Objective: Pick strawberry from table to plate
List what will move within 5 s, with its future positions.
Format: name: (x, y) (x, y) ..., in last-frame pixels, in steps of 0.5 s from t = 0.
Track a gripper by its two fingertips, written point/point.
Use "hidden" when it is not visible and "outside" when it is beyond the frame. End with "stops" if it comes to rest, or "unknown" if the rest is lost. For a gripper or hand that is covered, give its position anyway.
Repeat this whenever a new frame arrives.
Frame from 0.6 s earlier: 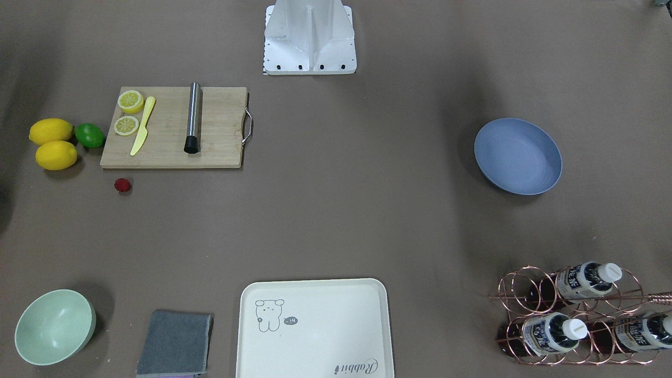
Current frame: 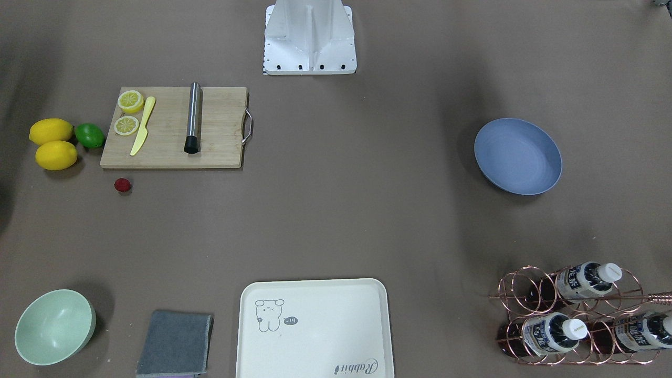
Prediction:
blue plate: (518, 156) (518, 156) (518, 156) (518, 156) (518, 156) (518, 156) (499, 158) (473, 160) (447, 162) (366, 154) (320, 146)
robot's left gripper: outside outside outside/(638, 127) (628, 144)/(595, 137) (591, 162)/(561, 155) (572, 166)/(546, 161) (560, 166)/(547, 164) (541, 161)/(538, 160) (489, 162)/(487, 162) (394, 153)/(392, 153) (350, 144)/(349, 143)
robot's right gripper: outside outside outside outside outside outside outside outside outside (47, 176)/(7, 180) (119, 178)/(83, 181)

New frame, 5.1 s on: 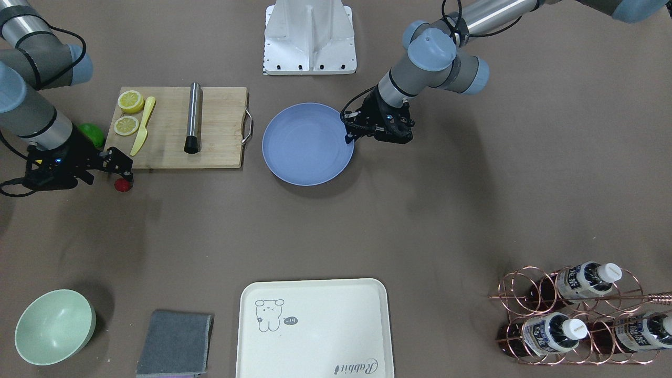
red strawberry: (123, 185) (125, 185) (143, 181) (196, 169) (241, 158) (283, 147) (296, 144) stops
robot's left gripper: (348, 142)/(346, 142) (342, 140)/(340, 139) (353, 141)/(333, 138) (407, 161)/(377, 157) (489, 174)/(459, 167) (509, 173)/(479, 166) (514, 171)/(483, 164) (570, 177)/(537, 168) (665, 172)/(627, 163) outside outside
robot's right gripper: (130, 179)/(94, 182) (139, 183)/(107, 184) (137, 183)/(124, 184) (191, 175)/(178, 176) (270, 148)/(257, 149) (299, 144)/(287, 143) (302, 144)/(274, 144) (192, 165)/(153, 165) (7, 173)/outside outside outside

